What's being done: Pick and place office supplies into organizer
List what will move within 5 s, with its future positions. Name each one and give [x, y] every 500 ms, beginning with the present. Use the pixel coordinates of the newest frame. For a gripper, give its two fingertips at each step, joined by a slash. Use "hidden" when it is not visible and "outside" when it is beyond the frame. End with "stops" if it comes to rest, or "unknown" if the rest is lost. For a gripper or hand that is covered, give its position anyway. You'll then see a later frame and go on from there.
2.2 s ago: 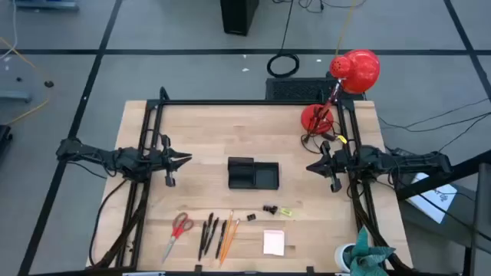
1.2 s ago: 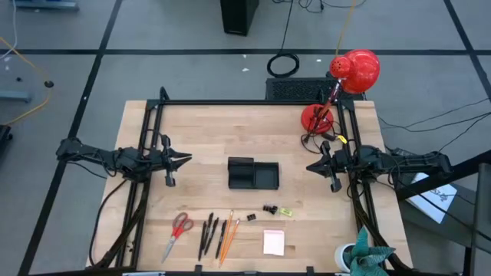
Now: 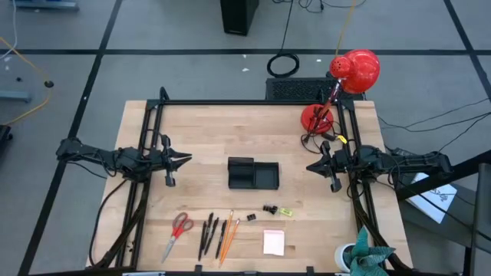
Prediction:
robot's left gripper: [192, 155]/[192, 158] [192, 155]/[192, 158] [192, 155]/[192, 158] [192, 155]/[192, 158] [192, 155]/[192, 158] [192, 155]/[192, 158] [190, 152]/[190, 155] [190, 156]/[190, 158] [191, 155]/[191, 157] [189, 149]/[190, 152] [186, 145]/[186, 148]
robot's right gripper: [307, 168]/[307, 168] [307, 168]/[307, 168] [307, 168]/[307, 168] [307, 168]/[307, 168] [307, 168]/[307, 168] [307, 168]/[307, 168] [307, 168]/[307, 168] [306, 167]/[306, 167] [307, 177]/[306, 176] [287, 195]/[288, 184] [275, 207]/[277, 196]

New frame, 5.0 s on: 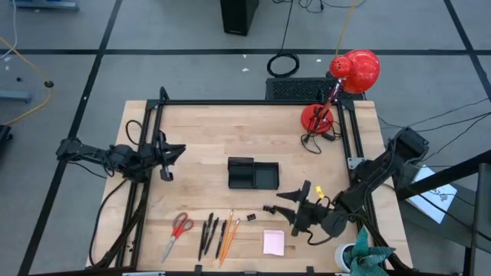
black binder clip: [273, 210] [273, 210] [273, 210] [273, 210] [273, 210] [273, 210] [271, 212] [256, 203] [246, 190] [242, 182] [242, 183]
robot's left gripper: [186, 145]/[186, 148] [182, 135]/[183, 137] stops
robot's right gripper: [275, 207]/[277, 196] [272, 213]/[272, 202] [275, 221]/[275, 211] [277, 217]/[277, 207] [275, 218]/[275, 207] [275, 213]/[275, 208] [275, 212]/[275, 211] [259, 203]/[259, 203] [246, 185]/[246, 185] [242, 182]/[242, 182] [245, 179]/[245, 179]

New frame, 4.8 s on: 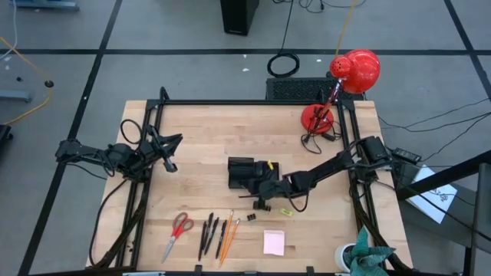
black binder clip: [267, 208] [267, 208] hidden [267, 208] [267, 208] [267, 208] [267, 207] [259, 204] [246, 197] [242, 186] [240, 181]
robot's right gripper: [244, 181]/[244, 181] [245, 178]/[246, 175] [253, 205]/[254, 196] [263, 204]/[264, 194] [267, 206]/[268, 196] [266, 208]/[266, 201] [266, 207]/[266, 204] [262, 205]/[262, 205] [243, 197]/[243, 197] [240, 185]/[240, 185] [242, 183]/[242, 183]

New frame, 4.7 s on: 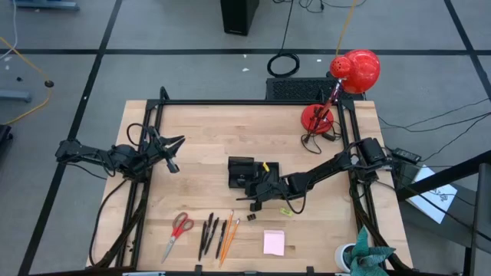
black binder clip: [251, 217] [251, 217] [251, 217] [251, 217] [251, 217] [251, 218] [250, 217] [249, 211] [248, 207] stops
robot's right gripper: [240, 183]/[240, 183] [243, 184]/[243, 181] [244, 192]/[245, 183] [251, 226]/[249, 216] [253, 221]/[251, 213] [253, 222]/[252, 217] [252, 221]/[252, 220] [243, 190]/[243, 190] [247, 208]/[247, 205] [246, 217]/[244, 206] [246, 216]/[245, 207]

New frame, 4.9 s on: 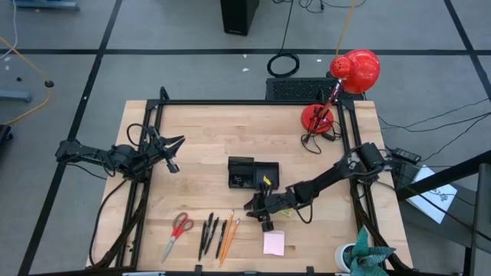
black binder clip: [248, 207] [248, 201] [249, 195] [248, 189] [243, 183] [247, 183] stops
robot's right gripper: [246, 215]/[245, 207] [246, 210]/[246, 207] [242, 200]/[242, 199] [242, 181]/[242, 181] [242, 179]/[242, 179] [242, 177]/[243, 174] [257, 202]/[258, 195] [278, 210]/[280, 202] [283, 216]/[287, 207] [286, 215]/[288, 206] [287, 211]/[288, 207]

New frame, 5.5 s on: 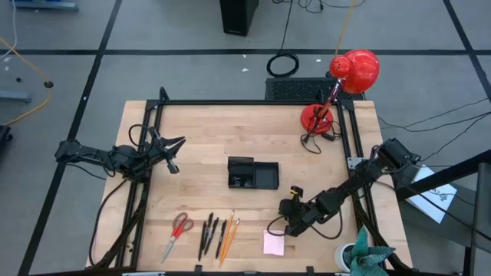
light green eraser: hidden hidden hidden hidden hidden [273, 206] [274, 205] [275, 205] [273, 205] [264, 204] [254, 204]
robot's right gripper: [283, 209]/[283, 207] [268, 199]/[268, 197] [265, 198]/[265, 198] [266, 206]/[267, 199] [264, 212]/[264, 203] [267, 211]/[266, 201] [273, 207]/[272, 198] [275, 210]/[273, 203] [274, 205]/[274, 202] [264, 209]/[264, 206] [246, 198]/[246, 196]

